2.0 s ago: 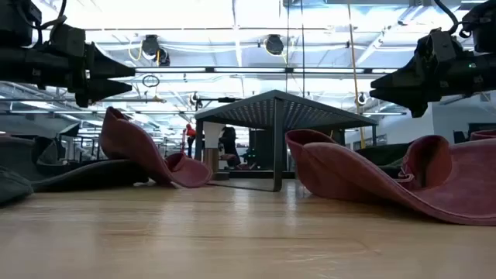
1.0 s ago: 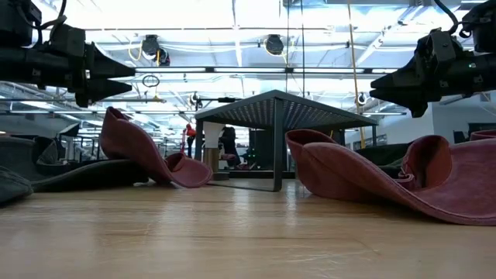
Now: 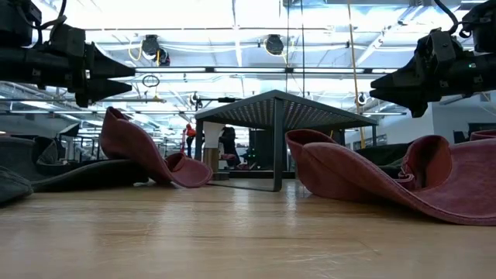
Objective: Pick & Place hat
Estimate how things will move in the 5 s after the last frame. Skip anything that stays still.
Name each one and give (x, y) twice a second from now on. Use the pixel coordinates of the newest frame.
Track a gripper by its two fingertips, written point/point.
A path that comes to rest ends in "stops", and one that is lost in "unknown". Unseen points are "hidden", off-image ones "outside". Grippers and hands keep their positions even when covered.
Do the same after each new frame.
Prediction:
robot's right gripper: (374, 106)/(374, 113) (374, 106)/(374, 113) (369, 64)/(371, 71) (352, 43)/(356, 51) (346, 33)/(360, 49) (350, 45)/(375, 58) (371, 52)/(403, 57) (425, 12)/(478, 12) outside outside outside

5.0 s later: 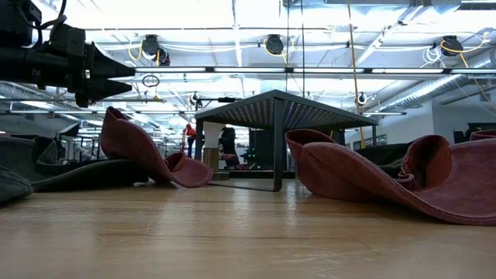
maroon baseball cap: (485, 144) (485, 144) (485, 144) (485, 144) (484, 145) (473, 120) (461, 90) (449, 60) hidden hidden hidden
robot's left gripper: (134, 89)/(136, 74) (134, 89)/(136, 74) (134, 89)/(136, 74) (134, 89)/(136, 74) (134, 89)/(136, 74) (134, 89)/(136, 74) (134, 89)/(136, 74) (134, 89)/(136, 74) (134, 89)/(136, 74) (134, 89)/(136, 74) (137, 63)/(134, 47)

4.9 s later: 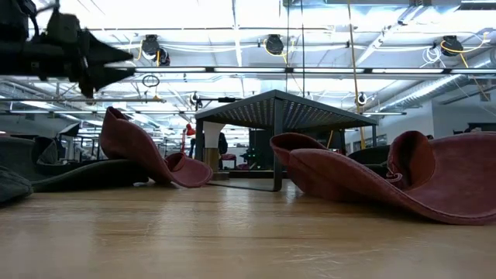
robot's left gripper: (136, 71)/(135, 55) (146, 16)/outside outside outside outside outside outside outside outside outside outside

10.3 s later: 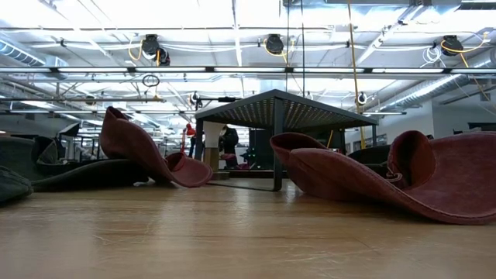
maroon baseball cap: hidden hidden (280, 5) (264, 17) (278, 32) (300, 48) (306, 59) (310, 67) (318, 80) (322, 90) (320, 90)
robot's left gripper: outside outside outside outside outside (303, 4)/(303, 2) (313, 7)/(313, 5) (313, 22)/(313, 21) (315, 44)/(315, 42) (309, 63)/(309, 62) (305, 64)/(305, 63)

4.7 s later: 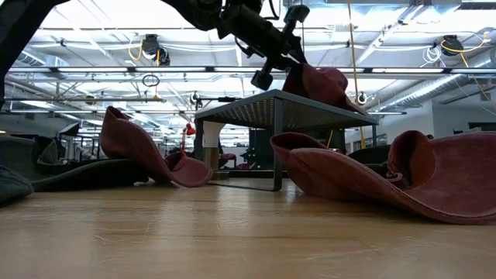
robot's left gripper: (306, 66)/(306, 64) (302, 64)/(305, 57) (294, 74)/(304, 57) (265, 69)/(278, 54) (231, 48)/(246, 32) (176, 43)/(175, 28) (141, 44)/(124, 31) (149, 53)/(123, 40) (143, 99)/(110, 90) (133, 139)/(104, 140) (132, 144)/(113, 144)

